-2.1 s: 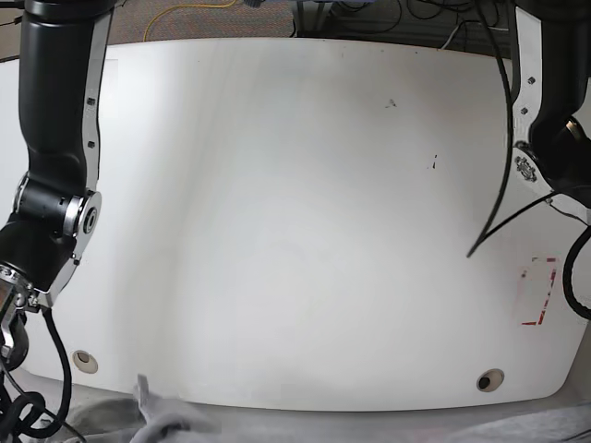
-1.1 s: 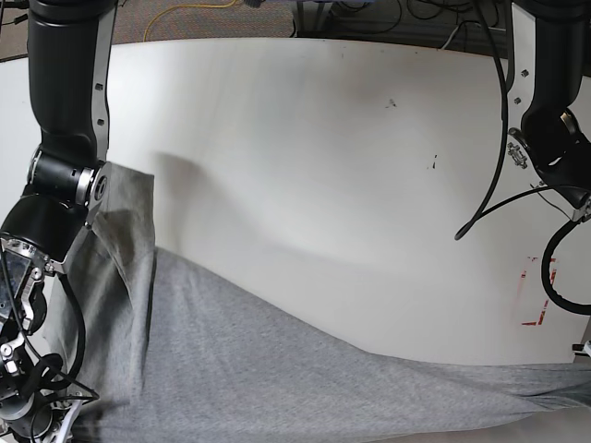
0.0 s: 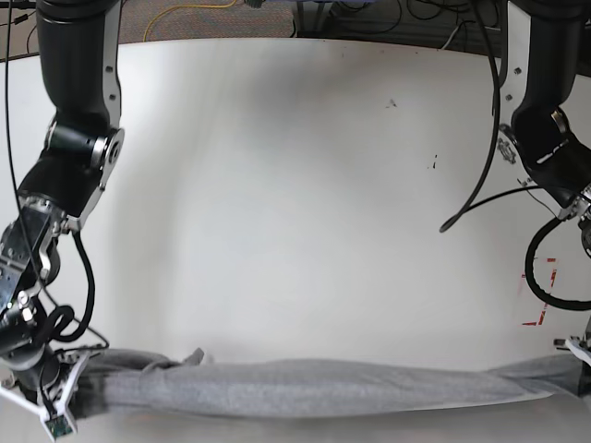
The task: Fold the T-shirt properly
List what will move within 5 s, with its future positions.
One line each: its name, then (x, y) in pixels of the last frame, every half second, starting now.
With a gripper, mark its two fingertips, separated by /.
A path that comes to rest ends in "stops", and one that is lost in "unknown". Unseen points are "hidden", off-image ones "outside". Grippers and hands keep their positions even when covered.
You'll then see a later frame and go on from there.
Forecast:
grey T-shirt: (309, 386) (294, 299) (278, 211) (275, 190) (275, 184) (276, 182) (276, 182) (276, 182) (276, 182) (276, 182) (282, 188)
robot's left gripper: (587, 393)/(586, 393) (568, 280)/(567, 280) (560, 213)/(559, 212) (557, 195)/(556, 195) (580, 189)/(543, 181) (585, 222)/(546, 213) (495, 266)/(455, 251) (407, 260)/(370, 240) (344, 247)/(311, 230) (305, 228)/(280, 210) (295, 218)/(292, 216)
robot's right gripper: (64, 403)/(61, 403) (116, 260)/(114, 261) (144, 179)/(142, 180) (149, 167)/(137, 171) (162, 156)/(133, 164) (154, 159)/(150, 160) stops

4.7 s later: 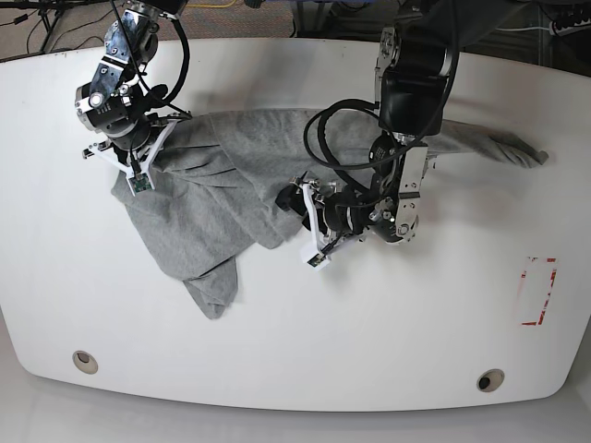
grey T-shirt: (276, 182) (286, 192) (295, 203) (331, 220) (322, 250) (319, 290) (319, 337) (326, 376) (332, 394) (318, 379) (315, 308)
robot's left gripper: (301, 224)/(282, 209) (296, 225)/(294, 223) (319, 247)/(317, 245) (367, 278)/(365, 276) (466, 323)/(465, 322) (492, 386)/(491, 385) outside outside outside outside outside
robot's right gripper: (154, 161)/(152, 162) (154, 162)/(151, 163) (153, 169)/(151, 170) (146, 222)/(144, 222) (109, 267)/(106, 267) (92, 332)/(89, 333) (79, 408)/(76, 409) outside outside outside (53, 337)/(50, 338)

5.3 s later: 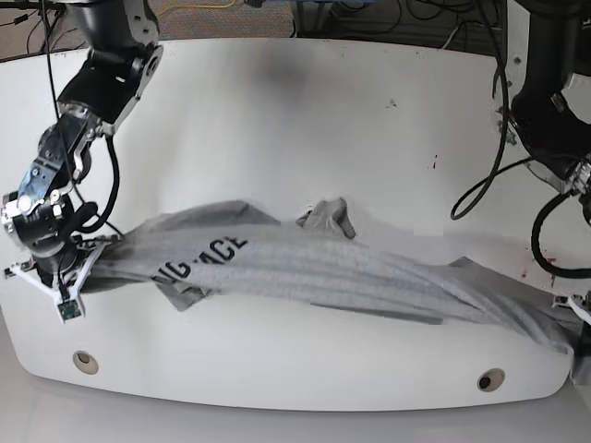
grey T-shirt: (314, 269) (332, 222) (331, 209) (331, 203) (331, 198) stops
robot's left gripper: (584, 356)/(582, 355) (566, 233)/(565, 232) (563, 180)/(562, 179) (574, 167)/(548, 160) (580, 209)/(547, 202) (550, 282)/(519, 277) (508, 296)/(482, 296) (477, 286)/(453, 291) (474, 278)/(450, 282) (457, 276)/(435, 277) (446, 272)/(445, 272)
robot's right gripper: (76, 285)/(73, 285) (107, 211)/(104, 211) (114, 171)/(111, 172) (126, 161)/(124, 161) (126, 163)/(124, 164) (133, 162)/(131, 163) (136, 168)/(133, 169) (135, 172)/(133, 173) (134, 173)/(132, 174) stops

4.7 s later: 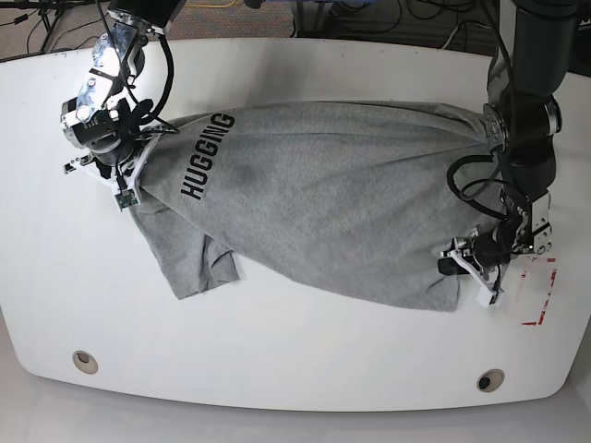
grey T-shirt: (331, 195) (334, 196) (344, 230) (356, 271) (305, 355) (319, 377) (327, 318) (325, 258) (314, 212) (314, 193) (313, 177)
robot's left gripper: (447, 272)/(443, 273) (457, 282)/(456, 282) (494, 308)/(493, 308) (551, 390)/(550, 390) outside outside (571, 415)/(570, 414) (546, 286)/(545, 286) (535, 211)/(534, 210) (537, 178)/(536, 178) (542, 155)/(525, 150)
robot's right gripper: (135, 173)/(132, 174) (133, 182)/(130, 183) (104, 213)/(101, 214) (72, 290)/(69, 290) (41, 400)/(38, 400) (17, 439)/(15, 440) (33, 328)/(31, 328) (69, 200)/(67, 200) (98, 142)/(96, 142) (104, 121)/(101, 122) (106, 109)/(101, 110)

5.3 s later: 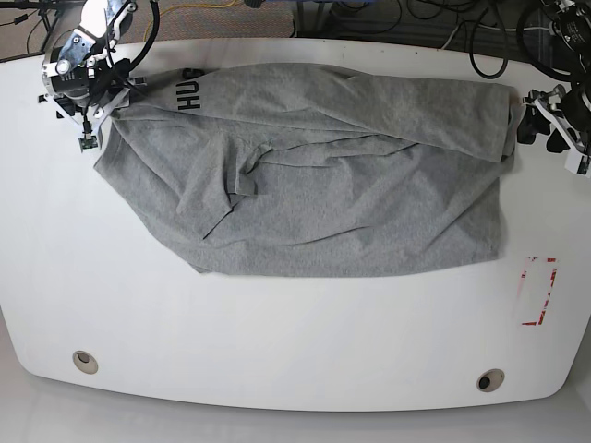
robot's left gripper: (547, 153)/(522, 145) (551, 169)/(525, 161) (554, 187)/(528, 179) (555, 193)/(529, 185) (560, 217)/(533, 210) (552, 234)/(526, 228) (552, 234)/(526, 227) (551, 231)/(525, 225) (551, 231)/(525, 225) (553, 238)/(528, 232) (572, 246)/(545, 242)
robot's right gripper: (115, 107)/(86, 110) (121, 113)/(91, 116) (117, 141)/(88, 140) (127, 132)/(98, 131) (113, 163)/(84, 161) (124, 177)/(97, 174) (132, 178)/(107, 174) (115, 193)/(90, 189) (116, 213)/(90, 212) (129, 212)/(105, 208) (153, 208)/(128, 207)

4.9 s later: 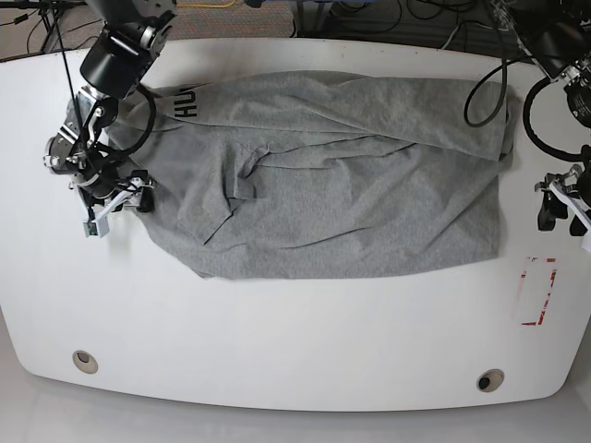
grey T-shirt: (311, 171) (311, 171) (311, 171) (311, 171) (311, 171) (315, 211) (319, 251) (325, 327) (332, 377) (332, 375) (314, 363)
robot's left gripper: (571, 240)/(544, 235) (567, 254)/(542, 254) (512, 248)/(490, 249) (501, 246)/(479, 249) (465, 251)/(463, 251) (482, 273)/(481, 273) (519, 347)/(517, 347) (566, 438)/(564, 437) outside outside outside
robot's right gripper: (149, 208)/(125, 207) (142, 205)/(139, 205) (141, 205)/(140, 205) (141, 205)/(140, 205) (141, 206)/(140, 206) (136, 232)/(135, 232) (92, 278)/(90, 278) (44, 363)/(42, 364) outside outside (12, 416)/(10, 416)

